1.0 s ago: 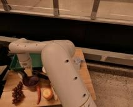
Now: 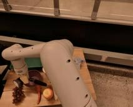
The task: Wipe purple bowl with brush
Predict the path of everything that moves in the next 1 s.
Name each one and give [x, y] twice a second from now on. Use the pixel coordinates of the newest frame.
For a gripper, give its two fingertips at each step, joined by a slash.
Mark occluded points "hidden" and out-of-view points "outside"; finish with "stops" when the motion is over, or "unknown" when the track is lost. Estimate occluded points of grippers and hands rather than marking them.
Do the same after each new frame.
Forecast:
black-handled dish brush: [29, 82] [38, 76] [36, 76]
robot's right gripper: [28, 82]/[28, 81] [38, 77]/[38, 76] [37, 74]/[37, 73]

